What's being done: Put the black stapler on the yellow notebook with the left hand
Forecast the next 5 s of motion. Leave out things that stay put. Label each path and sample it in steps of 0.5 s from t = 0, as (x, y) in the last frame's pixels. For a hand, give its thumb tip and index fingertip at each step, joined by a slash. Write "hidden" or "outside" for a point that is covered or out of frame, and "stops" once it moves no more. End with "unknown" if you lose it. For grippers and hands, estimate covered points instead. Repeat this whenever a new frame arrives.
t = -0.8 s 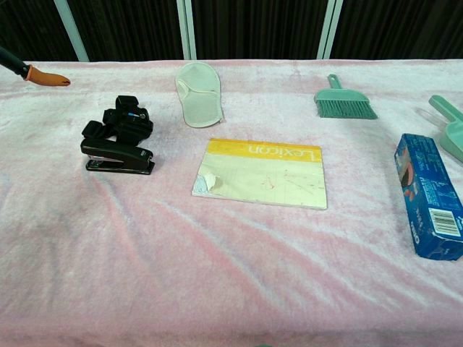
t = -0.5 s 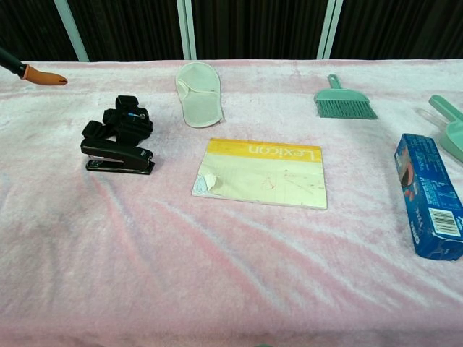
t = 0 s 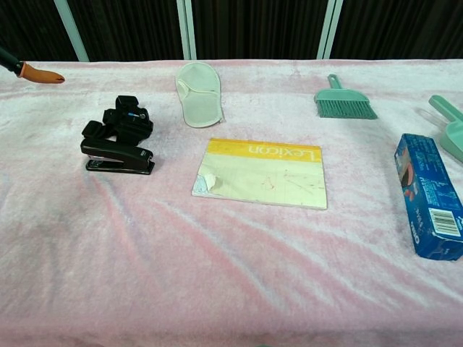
black stapler: (118, 157) (118, 157) (118, 157) (118, 157) (118, 157) (117, 156) (124, 143) (149, 116) (224, 139) (250, 154) (252, 157)
five-fingered robot hand: (64, 80)/(67, 33) (60, 77)/(63, 30) (57, 115)/(74, 76) (61, 147)/(86, 118) (90, 155)/(104, 139) (104, 158)/(120, 144) (112, 143)/(125, 130) (137, 116)/(150, 102) (213, 137)/(225, 124) (239, 155)/(263, 130) (239, 148)/(272, 88)

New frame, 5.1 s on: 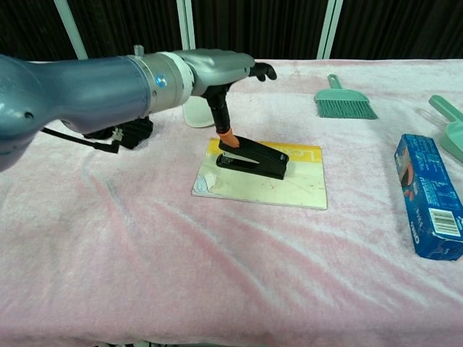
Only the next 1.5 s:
five-fingered robot hand: (238, 146)/(273, 78) (131, 74)/(148, 4) outside outside

